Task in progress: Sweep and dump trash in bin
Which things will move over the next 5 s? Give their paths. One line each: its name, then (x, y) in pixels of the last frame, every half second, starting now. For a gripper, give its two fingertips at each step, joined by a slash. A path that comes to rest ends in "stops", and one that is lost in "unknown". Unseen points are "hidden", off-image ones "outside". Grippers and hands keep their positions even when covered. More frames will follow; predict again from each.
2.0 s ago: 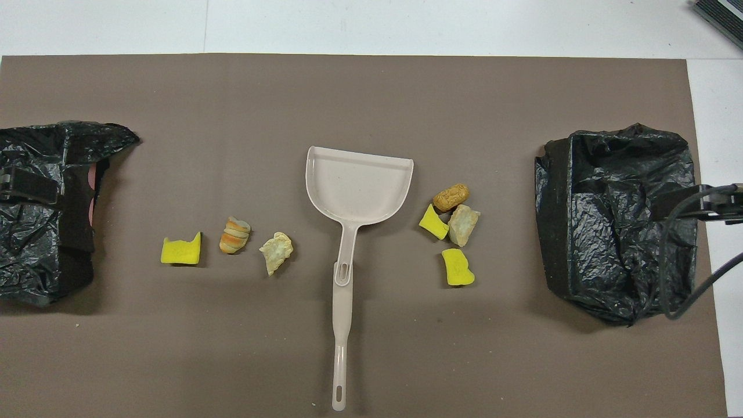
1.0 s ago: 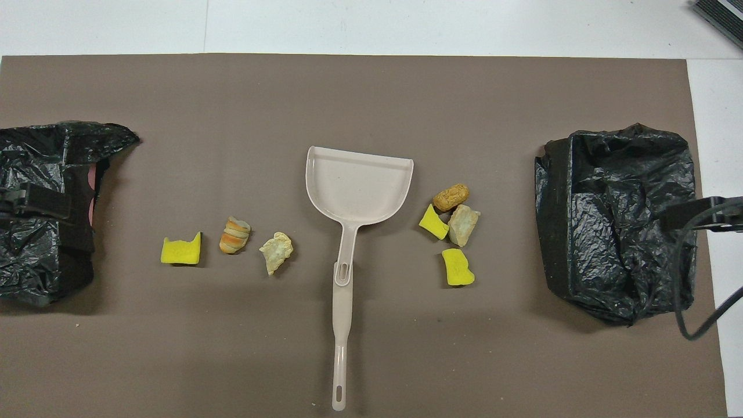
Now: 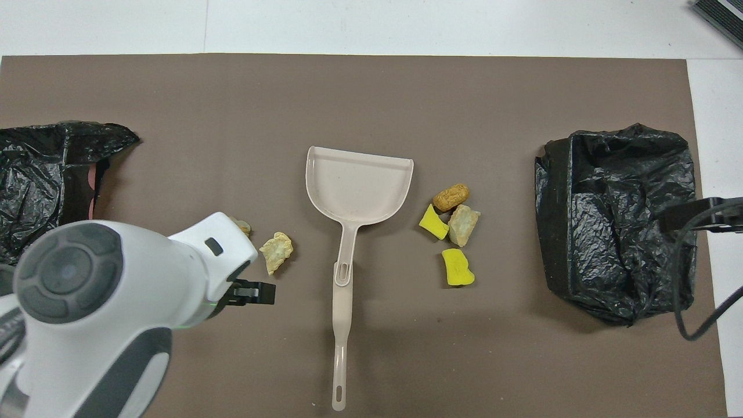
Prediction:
beige hand brush: (341, 334) (341, 334) (341, 334) (337, 331) (314, 317) (260, 289) (190, 258) (138, 260) (141, 277) (175, 274) (200, 269)
yellow sponge piece with pointed corner: hidden (181, 250) (181, 250) (181, 250) (181, 250) (181, 250) (181, 250) (181, 250) (185, 249) (205, 245) (228, 239)
orange striped croissant piece: (234, 236) (234, 236) (234, 236) (234, 236) (234, 236) (234, 236) (234, 236) (234, 236) (235, 236) (239, 235) (256, 229)
robot's left gripper: (258, 292)/(202, 289) (330, 332)/(279, 330) (356, 355)/(312, 351) (345, 355)/(320, 354) (326, 345)/(314, 345) (279, 309)/(265, 311) (208, 275)/(194, 280) (145, 274)/(132, 280) (152, 298)/(140, 303) (185, 294)/(172, 297) (210, 288)/(198, 291)
robot's right gripper: (734, 223)/(664, 223) (733, 224)/(663, 224) (733, 225)/(664, 225) (733, 225)/(664, 225) (733, 225)/(664, 225) (710, 230)/(642, 232) (534, 220)/(477, 217) (396, 236)/(349, 230) (365, 252)/(324, 247) (354, 251)/(339, 249) (377, 246)/(363, 248)

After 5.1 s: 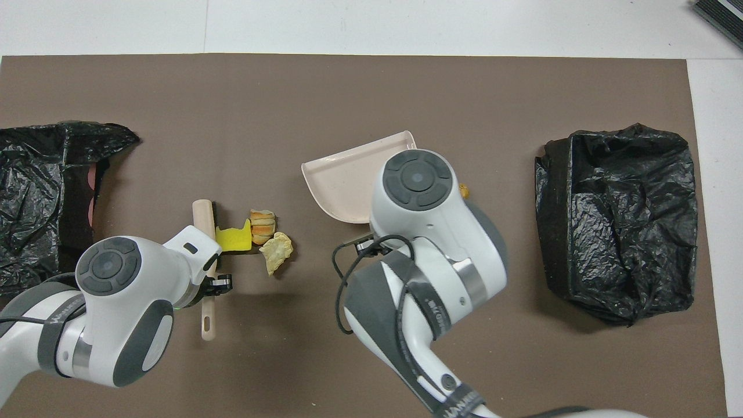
beige dustpan: (365, 193) (373, 232) (358, 254) (345, 259) (344, 260) (343, 260) (341, 259) (341, 259) (342, 259) (349, 257) (421, 231)
beige hand brush: (206, 268) (211, 268) (216, 270) (242, 276) (285, 281) (274, 255) (261, 245) (275, 258) (277, 268) (257, 245) (267, 249)
yellow sponge piece with pointed corner: (234, 237) (240, 237) (245, 238) (272, 239) (321, 243) (332, 239) (334, 238) (335, 240) (338, 252) (347, 249) (417, 222)
orange striped croissant piece: (262, 226) (266, 225) (269, 223) (283, 217) (303, 208) (302, 208) (312, 214) (327, 225) (336, 236) (343, 231) (412, 201)
pale ragged pastry piece: (276, 252) (276, 252) (277, 252) (293, 257) (332, 269) (342, 276) (341, 276) (341, 276) (343, 279) (348, 278) (421, 256)
robot's left gripper: (215, 288)/(203, 290) (219, 289)/(207, 291) (223, 291)/(211, 292) (247, 296)/(235, 296) (301, 313)/(289, 310) (276, 277)/(264, 275) (244, 251)/(233, 249) (270, 282)/(260, 277) (273, 291)/(262, 285) (256, 267)/(243, 265) (269, 267)/(257, 269)
robot's right gripper: (400, 244)/(385, 249) (436, 265)/(428, 279) (420, 272)/(415, 286) (404, 280)/(398, 294) (400, 284)/(393, 297) (399, 284)/(393, 297) (398, 290)/(391, 302) (398, 291)/(390, 303) (398, 291)/(390, 303) (406, 292)/(398, 304) (478, 280)/(467, 293)

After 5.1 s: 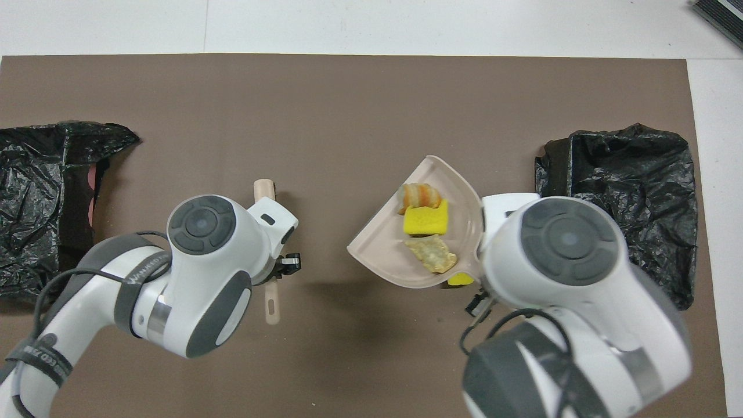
beige dustpan: (430, 228) (614, 217) (703, 235) (700, 243) (701, 247) (655, 239) (524, 209) (406, 174) (335, 147) (318, 153) (318, 153)
beige hand brush: (268, 250) (316, 296) (328, 308) stops
yellow sponge piece with pointed corner: (426, 218) (607, 209) (690, 223) (645, 233) (620, 241) (609, 246) stops
orange striped croissant piece: (420, 197) (589, 189) (666, 209) (621, 219) (604, 253) (600, 279) hidden hidden (600, 279) stops
pale ragged pastry piece: (431, 253) (616, 244) (706, 255) (649, 270) (610, 247) (592, 226) stops
robot's left gripper: (276, 271)/(264, 273) (327, 319)/(315, 321) (340, 321)/(315, 326) (300, 252)/(258, 262) (207, 200)/(160, 209) (110, 191)/(59, 198) (76, 186)/(21, 193) (87, 192)/(27, 193) (89, 206)/(26, 205) (92, 216)/(30, 215) (106, 212)/(45, 213)
robot's right gripper: (496, 278)/(484, 291) (697, 262)/(688, 277) outside outside outside outside (611, 273)/(595, 286) (421, 225)/(404, 229) (342, 198)/(328, 199) (338, 198)/(310, 200) (348, 253)/(301, 262)

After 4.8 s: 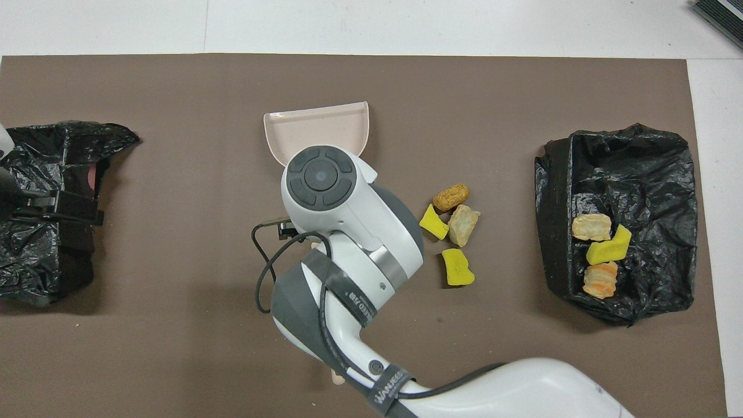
beige dustpan: (318, 153) (318, 153) (318, 153) (318, 153) (318, 153) (316, 152) (294, 144) (273, 135) (266, 128) (290, 145) (291, 176)
beige hand brush: (329, 309) (329, 309) (329, 309) (326, 310) (347, 302) (409, 279) (481, 246) (497, 231) (450, 238) (474, 239) (493, 290)
brown oval nugget: (450, 197) (450, 197) (450, 197) (450, 197) (450, 197) (450, 197) (450, 197) (438, 200) (414, 204) (398, 206) (398, 206)
small yellow sponge wedge: (433, 223) (433, 223) (433, 223) (433, 223) (433, 223) (433, 223) (433, 223) (421, 225) (397, 230) (376, 230) (376, 230)
pale bread wedge: (463, 224) (463, 224) (463, 224) (463, 224) (463, 224) (463, 224) (463, 224) (450, 227) (424, 232) (405, 235) (405, 235)
robot's left gripper: (96, 217)/(34, 217) (155, 184)/(96, 188) (248, 162)/(196, 169) (319, 168)/(274, 174) (350, 189)/(308, 196) (339, 195)/(312, 199) (317, 189)/(303, 191) (250, 179)/(235, 178) (231, 175)/(218, 168) (233, 178)/(225, 166) (227, 183)/(225, 169)
robot's right gripper: (347, 227)/(300, 233) (350, 316)/(305, 327) (359, 346)/(316, 359) (346, 340)/(320, 349) (342, 337)/(330, 342) (412, 322)/(398, 325) (493, 274)/(480, 277) (528, 252)/(515, 255) (456, 270)/(443, 271) (481, 273)/(467, 272) (500, 326)/(486, 325)

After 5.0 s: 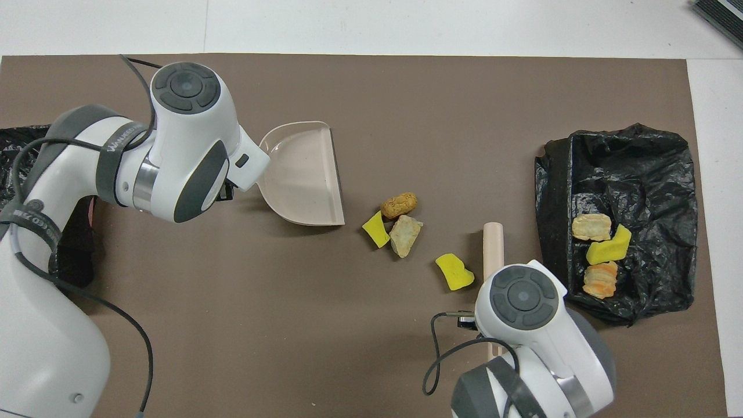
beige dustpan: (290, 175) (317, 204) (335, 224) (342, 228) (341, 230) (338, 228) (337, 224) (337, 220) (326, 205) (268, 173) (170, 176)
beige hand brush: (493, 290) (462, 286) (422, 276) (391, 271) (391, 253) (443, 230) (433, 228) (393, 250) (407, 250) (392, 292) (371, 322)
brown oval nugget: (398, 206) (398, 206) (399, 204) (400, 199) (400, 198) (397, 196) (388, 199) (353, 212) (338, 199) (278, 168) (182, 170)
small yellow sponge wedge: (376, 230) (378, 232) (359, 230) (349, 225) (338, 226) (334, 226) (329, 225) (323, 217) (312, 201) (250, 170) (153, 170)
pale bread wedge: (405, 235) (407, 236) (395, 229) (373, 229) (359, 236) (376, 241) (371, 238) (357, 241) (352, 226) (291, 196) (191, 200)
curved yellow sponge piece: (454, 272) (435, 267) (394, 255) (361, 255) (342, 262) (342, 263) (340, 258) (331, 250) (320, 236) (256, 208) (153, 211)
robot's left gripper: (226, 183)/(225, 168) (256, 206)/(257, 192) (272, 223)/(273, 209) (277, 226)/(279, 212) (281, 231)/(281, 216) (274, 243)/(272, 229) (275, 247)/(271, 233) (279, 241)/(276, 228) (268, 230)/(265, 217) (204, 199)/(201, 184) (98, 179)/(96, 163)
robot's right gripper: (500, 326)/(486, 325) (468, 321)/(455, 320) (421, 312)/(409, 311) (391, 308)/(379, 307) (400, 303)/(387, 306) (476, 262)/(464, 267) (457, 259)/(446, 264) (400, 296)/(389, 300) (419, 296)/(405, 297) (399, 344)/(384, 345) (369, 369)/(355, 370)

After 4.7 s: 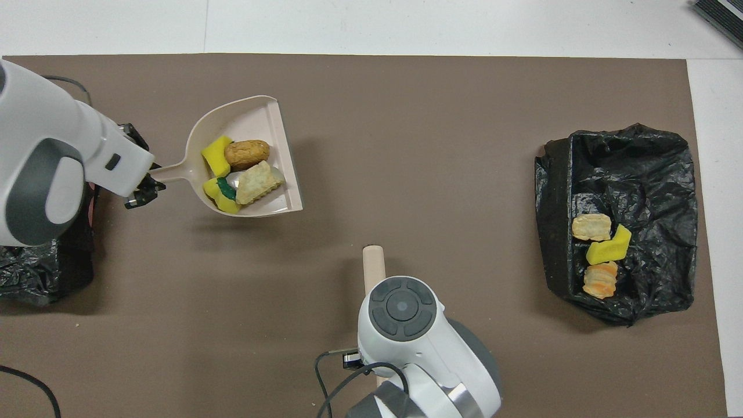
beige dustpan: (236, 158) (126, 188) (15, 221) (6, 220) (2, 218) hidden hidden (10, 188) (64, 161) (79, 158) (35, 184)
beige hand brush: (377, 317) (367, 326) (359, 336) stops
brown oval nugget: (246, 153) (139, 181) (29, 211) hidden hidden (10, 206) (26, 221) (46, 235) stops
small yellow sponge wedge: (217, 156) (110, 180) (7, 205) hidden hidden hidden hidden (17, 170) (92, 143) (111, 137) (49, 167)
pale bread wedge: (259, 182) (145, 213) (30, 246) hidden hidden (8, 234) hidden hidden (9, 241) (9, 239) hidden
curved yellow sponge piece: (222, 195) (107, 222) hidden hidden hidden hidden hidden hidden hidden hidden hidden
robot's left gripper: (161, 185)/(158, 170) (49, 186)/(48, 170) outside outside outside outside outside outside outside (16, 218)/(2, 205) outside
robot's right gripper: (391, 362)/(377, 363) (363, 371)/(349, 371) (370, 368)/(348, 369) (382, 324)/(338, 324) (436, 245)/(392, 237) (519, 209)/(470, 199) (657, 202)/(598, 195) outside/(686, 219) outside/(677, 231) outside/(684, 237) outside/(684, 237)

